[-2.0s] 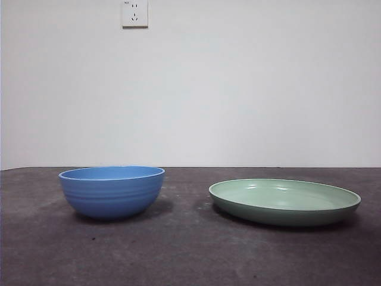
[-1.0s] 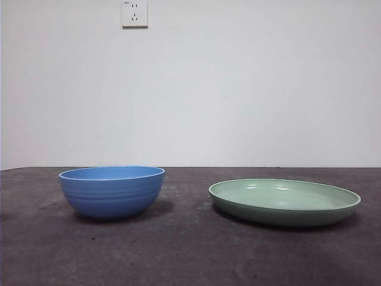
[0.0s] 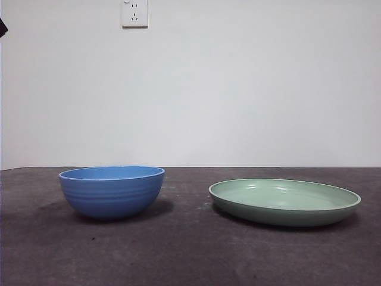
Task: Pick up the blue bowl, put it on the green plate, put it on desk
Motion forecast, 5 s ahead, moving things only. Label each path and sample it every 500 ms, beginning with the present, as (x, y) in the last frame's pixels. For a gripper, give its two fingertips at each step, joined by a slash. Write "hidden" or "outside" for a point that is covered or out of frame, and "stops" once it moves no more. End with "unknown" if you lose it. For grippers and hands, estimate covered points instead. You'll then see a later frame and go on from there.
blue bowl: (111, 192) (111, 192) (111, 192) (111, 192) (111, 192) (111, 192) (111, 192) (112, 187) (131, 150) (187, 109) (237, 116)
left gripper: (1, 36)/(7, 31) (0, 41)/(13, 24) (0, 52)/(24, 10) (5, 65)/(45, 25) (36, 98)/(79, 76) (53, 160)/(97, 151) (56, 192)/(90, 188) (68, 182)/(77, 182) (87, 144)/(97, 146) (144, 108)/(152, 110) (194, 119)/(201, 120)

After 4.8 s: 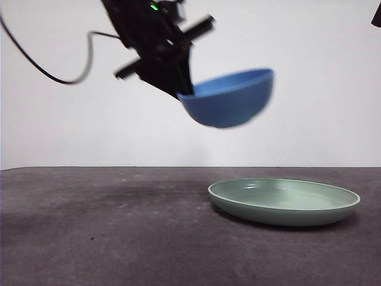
blue bowl: (227, 98) (253, 148) (273, 182) (278, 185) (278, 185) (278, 185) (278, 185) (278, 185) (278, 185) (276, 184) (262, 172)
green plate: (285, 202) (285, 202) (285, 202) (285, 202) (285, 202) (285, 202) (285, 202) (285, 202) (285, 202) (283, 201) (272, 190)
left gripper: (185, 101)/(192, 102) (209, 148)/(217, 150) (225, 179)/(236, 179) (224, 164)/(243, 159) (220, 138)/(246, 131) outside (86, 36)/(100, 0) (89, 37)/(104, 0) stops
right gripper: (374, 24)/(380, 42) (374, 24)/(380, 42) (374, 24)/(380, 42) (374, 24)/(380, 42) (374, 24)/(380, 42) (374, 24)/(380, 42) (374, 24)/(380, 42) outside (339, 168)/(370, 177) (334, 199)/(352, 203) (322, 177)/(334, 177)

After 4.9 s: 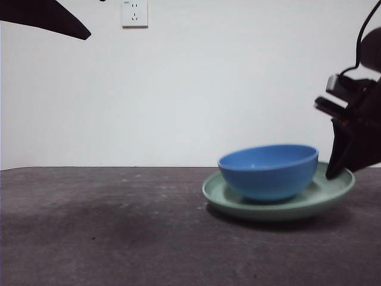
blue bowl: (268, 173) (219, 164) (171, 157) (166, 183) stops
green plate: (279, 191) (225, 182) (173, 174) (170, 200) stops
left gripper: (89, 37)/(104, 0) (88, 37)/(104, 0) (88, 37)/(104, 0) (86, 39)/(102, 1) (85, 41)/(101, 2) (85, 41)/(101, 2) (85, 41)/(101, 2) (85, 40)/(101, 3) (89, 30)/(98, 13) (91, 25)/(96, 18) (88, 17)/(93, 10)
right gripper: (328, 178)/(341, 178) (279, 174)/(290, 174) (232, 172)/(241, 172) (227, 192)/(239, 196) (234, 158)/(252, 168) (271, 81)/(288, 95) (316, 5)/(330, 27) (316, 3)/(329, 26) (322, 10)/(328, 21) (324, 13)/(328, 19) (324, 13)/(328, 19)

